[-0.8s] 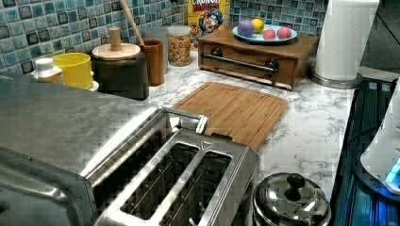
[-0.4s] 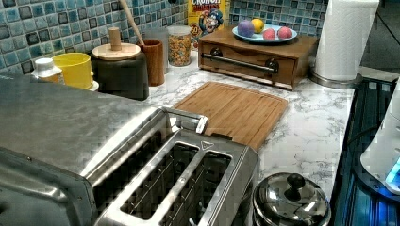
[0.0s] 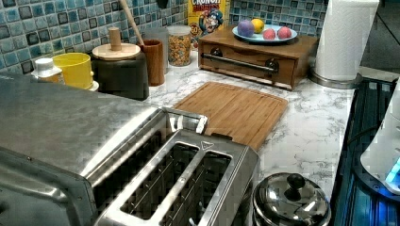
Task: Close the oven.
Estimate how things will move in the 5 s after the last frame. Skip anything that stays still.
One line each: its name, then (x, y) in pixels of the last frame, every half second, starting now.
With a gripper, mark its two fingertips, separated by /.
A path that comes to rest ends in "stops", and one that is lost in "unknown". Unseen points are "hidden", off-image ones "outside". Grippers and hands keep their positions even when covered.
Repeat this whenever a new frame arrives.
glass oven door with metal handle: (141, 134) (141, 134) (141, 134) (141, 134) (141, 134) (141, 134) (141, 134) (141, 134) (141, 132) (141, 128) (139, 124)
black robot gripper: outside (168, 21)/(171, 20) (172, 34)/(176, 33) (169, 58)/(173, 56) (167, 82)/(171, 80) (164, 105)/(168, 103) (167, 113)/(171, 111) (165, 114)/(170, 112) (162, 112)/(167, 111) (161, 106)/(165, 104) (152, 98)/(157, 96)

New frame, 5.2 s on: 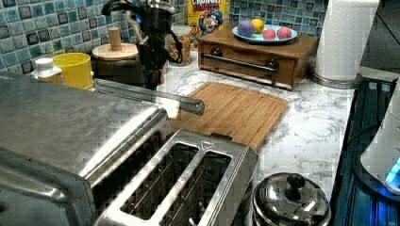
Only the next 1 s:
glass oven door with metal handle: (138, 122) (134, 116) (132, 115)
black robot gripper: (148, 94)/(152, 92) (138, 86)/(142, 84) (135, 84)/(139, 82)

